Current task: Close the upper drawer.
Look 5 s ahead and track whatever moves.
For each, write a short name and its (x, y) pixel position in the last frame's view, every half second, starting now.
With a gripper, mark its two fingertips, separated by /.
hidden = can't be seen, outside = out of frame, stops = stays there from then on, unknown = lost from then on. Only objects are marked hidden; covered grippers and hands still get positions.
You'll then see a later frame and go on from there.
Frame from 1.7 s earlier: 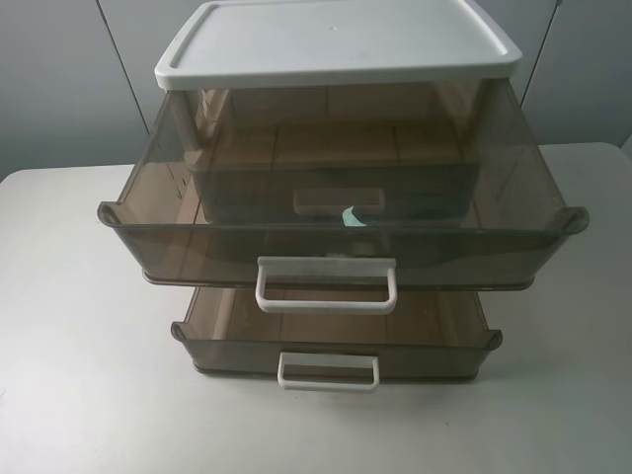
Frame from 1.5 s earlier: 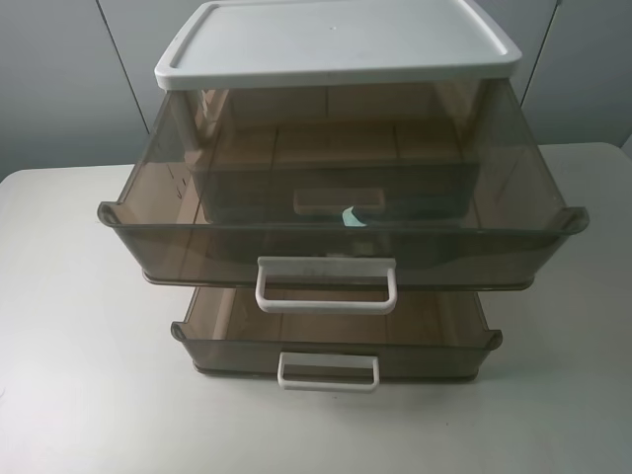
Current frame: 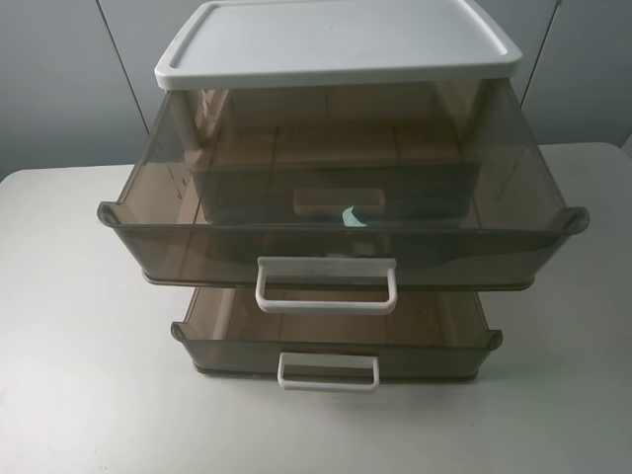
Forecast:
translucent brown drawer with white handle: (338, 190) (338, 190) (338, 190) (338, 190) (338, 190) (338, 190) (340, 186) (343, 173) (341, 157) (339, 142) (338, 128)
black robot gripper: outside (451, 44)/(467, 37) (301, 265)/(344, 259) (297, 408)/(384, 431) (321, 437)/(356, 463) (317, 442)/(333, 469) (338, 450)/(345, 467) (352, 416)/(360, 439) (338, 369)/(346, 387) (332, 314)/(341, 328) (323, 266)/(331, 279)

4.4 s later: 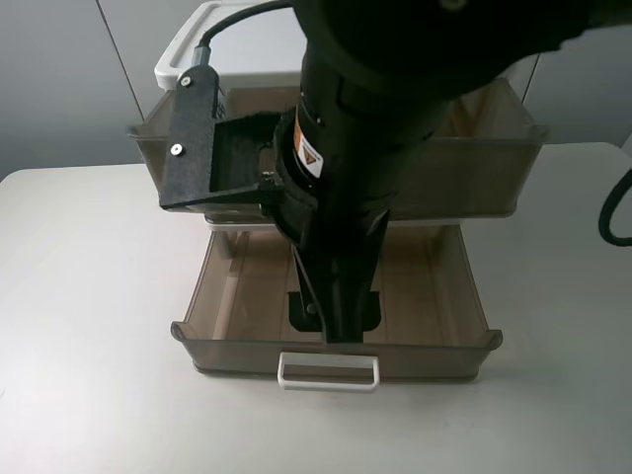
translucent brown drawer with white handle: (340, 145) (338, 129) (338, 124) stops
black robot gripper: (334, 325)/(343, 339) (326, 271)/(333, 284) (312, 248)/(321, 259) (294, 234)/(306, 243) (271, 234)/(283, 243) (262, 229)/(295, 236) (449, 209)/(467, 226) outside outside outside outside

